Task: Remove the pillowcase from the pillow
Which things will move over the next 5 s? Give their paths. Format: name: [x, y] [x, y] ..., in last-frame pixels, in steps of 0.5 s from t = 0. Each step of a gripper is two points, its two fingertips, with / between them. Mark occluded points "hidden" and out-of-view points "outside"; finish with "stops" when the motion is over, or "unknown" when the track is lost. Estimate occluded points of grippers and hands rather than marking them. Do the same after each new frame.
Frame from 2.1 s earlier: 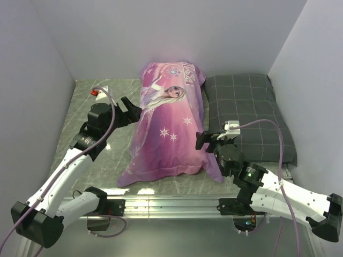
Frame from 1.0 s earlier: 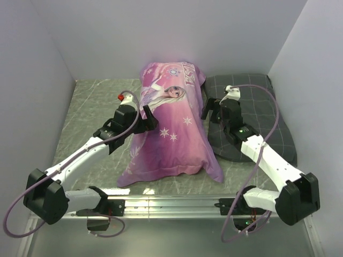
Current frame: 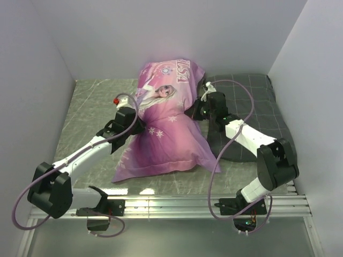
pink and purple pillowcase: [166, 123] [161, 115] [161, 130] [155, 123] [149, 118] [146, 117] [135, 122] [121, 130] [121, 131] [126, 135] [121, 139]
robot's left gripper: [144, 124]/[144, 124] [133, 115]/[135, 114] [109, 106]/[127, 100] [102, 99]/[122, 94] [118, 120]/[132, 115] [111, 116]/[119, 111] [116, 98]/[132, 92] [149, 112]/[166, 111] [151, 111]/[151, 111] [114, 107]/[114, 107] [118, 111]/[118, 111]
robot's right gripper: [185, 112]/[185, 112] [162, 96]/[162, 96] [147, 99]/[147, 99] [139, 91]/[141, 91] [157, 69]/[173, 69] [193, 80]/[205, 82] [177, 106]/[177, 106] [167, 120]/[168, 121] [172, 122]/[173, 122] [193, 119]/[193, 119] [187, 124]/[197, 127]

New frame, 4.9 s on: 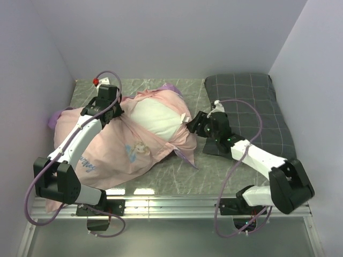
pink and purple pillowcase: [121, 139] [120, 139] [119, 139] [118, 139] [116, 138] [115, 138] [114, 138] [112, 137] [111, 135] [110, 136] [110, 138]
white pillow: [130, 130] [130, 130] [129, 130] [127, 131] [123, 131] [122, 131] [122, 131] [120, 128] [116, 128] [113, 132] [113, 134]
robot's left gripper: [118, 111]/[118, 111] [120, 110]/[120, 110] [120, 110]/[120, 110] [120, 110]/[127, 108] [122, 99]/[138, 97] [147, 96]/[166, 99] [159, 124]/[176, 131] [163, 121]/[163, 121] [153, 105]/[153, 105] [146, 117]/[146, 117] [149, 123]/[149, 123]
robot's right gripper: [187, 125]/[195, 127] [174, 121]/[186, 122] [199, 135]/[199, 135] [184, 138]/[184, 138] [178, 137]/[178, 137] [178, 138]/[178, 138] [178, 138]/[178, 138] [180, 135]/[180, 135] [183, 134]/[183, 134] [178, 129]/[178, 129] [172, 128]/[183, 126]

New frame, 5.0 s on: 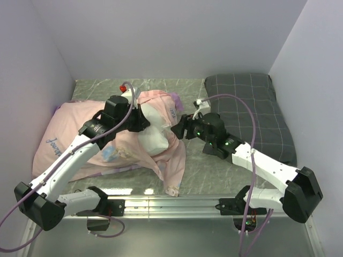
pink and purple pillowcase: [110, 139] [110, 139] [111, 137] [116, 134] [120, 132] [124, 130] [126, 131] [128, 132] [129, 131] [129, 131] [127, 126]
white pillow: [113, 134] [113, 135] [118, 132] [123, 127] [128, 121] [133, 118] [135, 119] [137, 120] [138, 117] [138, 118] [148, 112]
robot's left gripper: [149, 123]/[149, 123] [149, 126]/[149, 126] [146, 130]/[146, 130] [143, 111]/[143, 111] [162, 94]/[162, 94] [168, 94]/[168, 94] [167, 94]/[174, 93] [122, 104]/[137, 99] [122, 133]/[138, 130] [136, 130]/[145, 129] [113, 119]/[113, 119]
robot's right gripper: [171, 128]/[182, 125] [162, 118]/[169, 116] [186, 101]/[186, 101] [172, 107]/[174, 107] [186, 114]/[196, 115] [175, 112]/[188, 107] [178, 107]/[178, 107] [182, 107]/[183, 107] [181, 100]/[182, 100] [181, 100]/[182, 100] [193, 94]/[194, 94]

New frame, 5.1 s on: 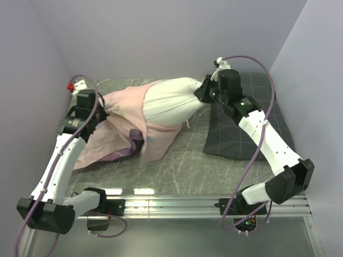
pink and purple pillowcase: [126, 125] [119, 130] [115, 133] [115, 133] [115, 134] [120, 136] [126, 135] [130, 134] [129, 134] [127, 133] [128, 130]
white pillow: [151, 110] [148, 121] [150, 129] [151, 130] [152, 129] [161, 124] [168, 125] [171, 127] [173, 128] [173, 129] [170, 127]
robot's left gripper: [101, 112]/[101, 112] [99, 123]/[101, 122] [83, 106]/[96, 99] [133, 87]/[148, 85] [150, 101]/[164, 103] [144, 95]/[144, 95] [114, 95]/[117, 93] [123, 95]/[138, 92] [133, 143]/[147, 141] [141, 143]/[141, 143] [130, 139]/[130, 139]
robot's right gripper: [197, 92]/[198, 93] [193, 128]/[195, 128] [196, 119]/[211, 119] [177, 117]/[186, 118] [183, 109]/[183, 109] [190, 104]/[190, 104] [207, 106]/[207, 106] [205, 109]/[209, 110] [195, 110]/[210, 110] [170, 132]/[186, 123] [174, 132]/[174, 132]

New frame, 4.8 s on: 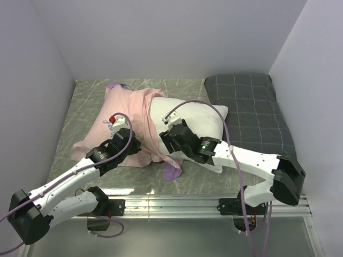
pink and purple pillowcase: [126, 131] [130, 129] [126, 132] [123, 136] [121, 131] [119, 127] [119, 126] [120, 121] [121, 115] [120, 113] [118, 112]
white pillow: [172, 130] [167, 124] [165, 125] [162, 125] [160, 121] [160, 120] [160, 120] [160, 116] [160, 111] [160, 110] [165, 114]
robot's left gripper: [138, 142]/[138, 142] [110, 129]/[110, 129] [96, 117]/[96, 117] [105, 89]/[110, 88] [110, 80]/[125, 76] [117, 114]/[130, 110] [127, 123]/[128, 123] [127, 110]/[127, 110] [126, 104]/[129, 103] [125, 100]/[141, 98] [135, 118]/[141, 117]
robot's right gripper: [168, 142]/[180, 134] [181, 121]/[181, 121] [178, 118]/[178, 118] [169, 113]/[169, 113] [166, 100]/[167, 101] [164, 97]/[173, 97] [166, 93]/[177, 93] [170, 97]/[188, 92] [173, 110]/[174, 110] [172, 108]/[172, 108] [176, 109]/[176, 109]

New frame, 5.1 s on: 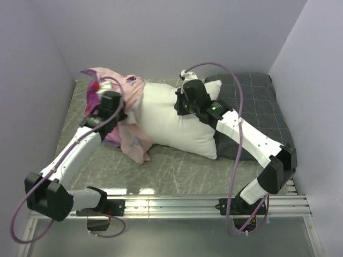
pink and purple pillowcase: [118, 112] [132, 127] [134, 130] [136, 131] [139, 130] [138, 128] [127, 117] [125, 121] [127, 140] [125, 142] [121, 143]
white pillow: [167, 116] [185, 109] [186, 108] [187, 108] [189, 106] [189, 105] [183, 104] [182, 108] [188, 120] [185, 120] [181, 120]
robot's left gripper: [121, 112]/[121, 112] [108, 116]/[108, 116] [121, 117]/[121, 117] [125, 109]/[129, 107] [128, 120]/[142, 116] [129, 135]/[131, 134] [100, 121]/[100, 121] [94, 127]/[99, 122] [94, 106]/[106, 98] [129, 107]/[143, 105] [104, 106]/[104, 106]
robot's right gripper: [177, 106]/[177, 106] [204, 92]/[204, 92] [185, 102]/[202, 98] [165, 126]/[175, 120] [169, 107]/[169, 107] [171, 107]/[171, 107] [179, 96]/[179, 96] [183, 102]/[183, 102] [179, 129]/[179, 129] [173, 134]/[173, 134] [173, 134]/[173, 134]

